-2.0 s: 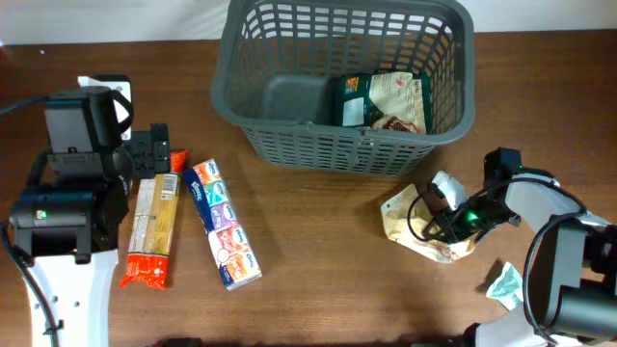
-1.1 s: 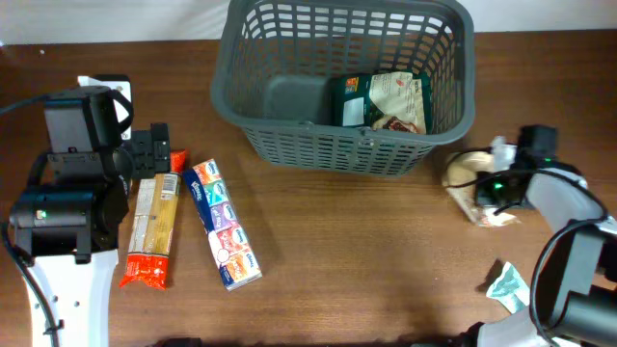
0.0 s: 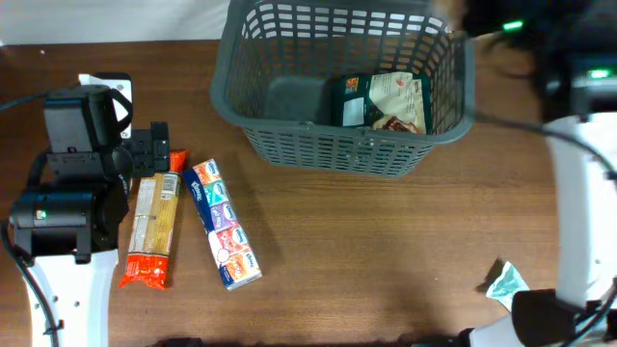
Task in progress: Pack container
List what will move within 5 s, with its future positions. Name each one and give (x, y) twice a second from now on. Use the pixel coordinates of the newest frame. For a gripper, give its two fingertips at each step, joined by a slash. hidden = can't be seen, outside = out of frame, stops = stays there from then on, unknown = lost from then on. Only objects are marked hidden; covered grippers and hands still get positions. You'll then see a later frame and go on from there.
small tan pouch: (445, 8) (359, 60) (290, 102) stops
small teal packet: (512, 291) hidden hidden (512, 291) (512, 291) (512, 291) (519, 292) (543, 234) (538, 64) (374, 30) (316, 61)
robot's right gripper: outside (341, 71)/(378, 52) (472, 32)/(531, 50) outside (554, 248)/(535, 269) (518, 275)/(500, 293) (525, 297)/(524, 298) (545, 252)/(545, 252) (548, 56)/(548, 56) (344, 19)/(344, 19) (319, 71)/(354, 63)

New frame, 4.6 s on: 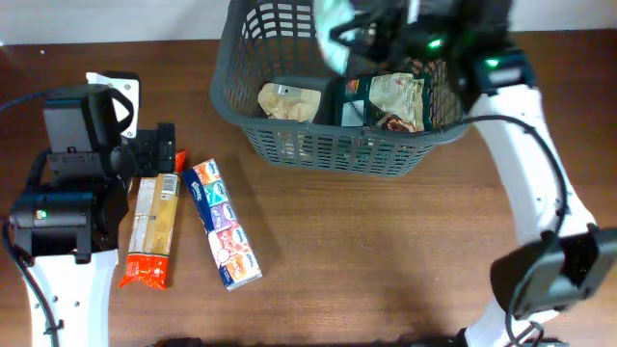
small teal packet: (334, 31) (312, 69) (304, 86) stops
orange spaghetti packet: (154, 219) (154, 219) (154, 219) (154, 219) (154, 218) (154, 216) (164, 188) (219, 74) (339, 27) (322, 89) (318, 107)
robot's left gripper: (91, 128)/(160, 130) (90, 127)/(160, 130) (20, 155)/(92, 140) (83, 184)/(137, 174) (125, 205)/(169, 204) (150, 222)/(165, 221) (142, 209)/(147, 209) outside (340, 23)/(343, 28) (302, 82)/(312, 100) outside/(268, 47)
robot's right gripper: (329, 35)/(329, 35) (321, 71)/(358, 64) (398, 15)/(444, 18) outside outside outside outside (614, 28)/outside (565, 42)/outside (564, 104)/outside (572, 75)/outside

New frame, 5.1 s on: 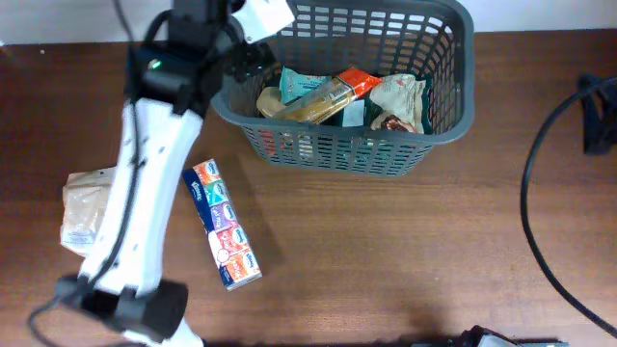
small tan pouch: (287, 103) (287, 103) (287, 103) (287, 103) (307, 103) stops
small teal packet: (304, 87) (304, 87) (304, 87) (304, 87) (323, 84) (333, 83) stops
orange spaghetti packet: (318, 108) (318, 108) (318, 108) (318, 108) (342, 102) (348, 101) stops
colourful tissue multipack: (222, 225) (222, 225) (222, 225) (222, 225) (222, 225) (200, 236) (185, 245) (187, 245) (187, 245) (187, 245) (192, 227)
grey plastic basket: (342, 82) (342, 82) (342, 82) (342, 82) (378, 75) stops
green and cream bag: (383, 104) (383, 104) (383, 104) (383, 104) (408, 96) (413, 94) stops
robot's left gripper: outside/(258, 39) outside/(211, 52) (128, 92)/(180, 108) (162, 198)/(204, 175) (224, 198)/(266, 177) (200, 227)/(239, 203) (183, 234)/(222, 209) (165, 196)/(206, 170) (154, 220)/(190, 190) (159, 240)/(193, 210) (177, 217)/(182, 212)
robot's right gripper: (590, 79)/outside (594, 237)/outside outside outside outside outside outside stops

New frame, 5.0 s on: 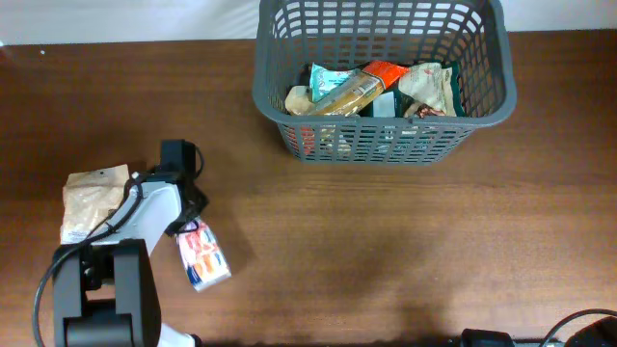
small teal packet: (333, 83) (333, 83) (333, 83) (333, 83) hidden hidden hidden (268, 86) stops
orange spaghetti packet: (348, 101) (348, 101) (348, 101) (348, 101) (345, 102) (328, 106) (303, 111) (286, 113) stops
colourful tissue multipack: (192, 227) (172, 123) hidden (342, 24) (336, 63) (305, 71) (289, 83) (283, 90) stops
grey plastic basket: (383, 75) (383, 75) (383, 75) (383, 75) (378, 76) (355, 80) (327, 82) (304, 84) (298, 84) stops
green and cream bag: (413, 94) (413, 94) (413, 94) (413, 94) (410, 96) (392, 101) (369, 106) (352, 108) stops
robot's left gripper: (177, 217)/(182, 212) (164, 112)/(172, 110) outside (366, 27)/(367, 38) (344, 59)/(347, 66) (318, 69)/(323, 75) (287, 74)/(292, 80) (271, 27)/(297, 61) outside/(148, 18) (57, 160)/(109, 156) (66, 205)/(112, 206)

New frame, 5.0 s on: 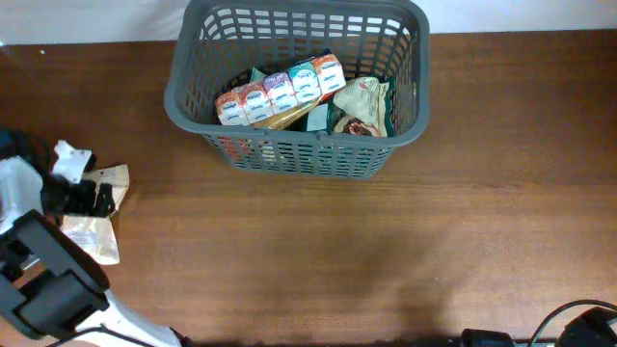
large beige pouch: (94, 213) (95, 212) (105, 143) (118, 3) hidden (296, 53) (271, 77) stops
robot's left gripper: (66, 205)/(112, 206) (73, 222)/(114, 219) (113, 195)/(117, 194) outside outside (272, 64)/(275, 69) (255, 78)/(279, 113) (229, 25)/(263, 71) outside/(242, 53) (87, 12)/(183, 84) (68, 31)/(174, 99)
robot's right gripper: outside outside outside outside outside outside outside outside outside (613, 316)/outside (612, 316)/outside

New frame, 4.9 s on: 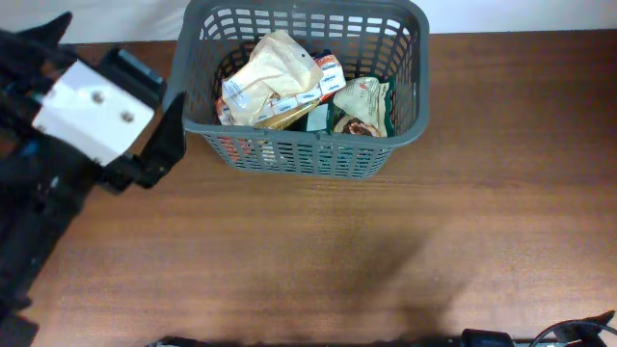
robot's left gripper: (78, 24)/(179, 93) (3, 101)/(140, 163) (13, 157)/(140, 213) (21, 159)/(145, 217) (24, 160)/(147, 219) (33, 167)/(151, 226) (35, 169)/(151, 228) (35, 169)/(151, 227) (37, 170)/(152, 229) (50, 218)/(160, 274) (114, 220)/(203, 259)
robot's right gripper: (612, 316)/outside (610, 314)/outside (578, 248)/outside (588, 202)/outside (530, 199)/(585, 206) (490, 190)/(537, 201) (459, 203)/(502, 211) stops

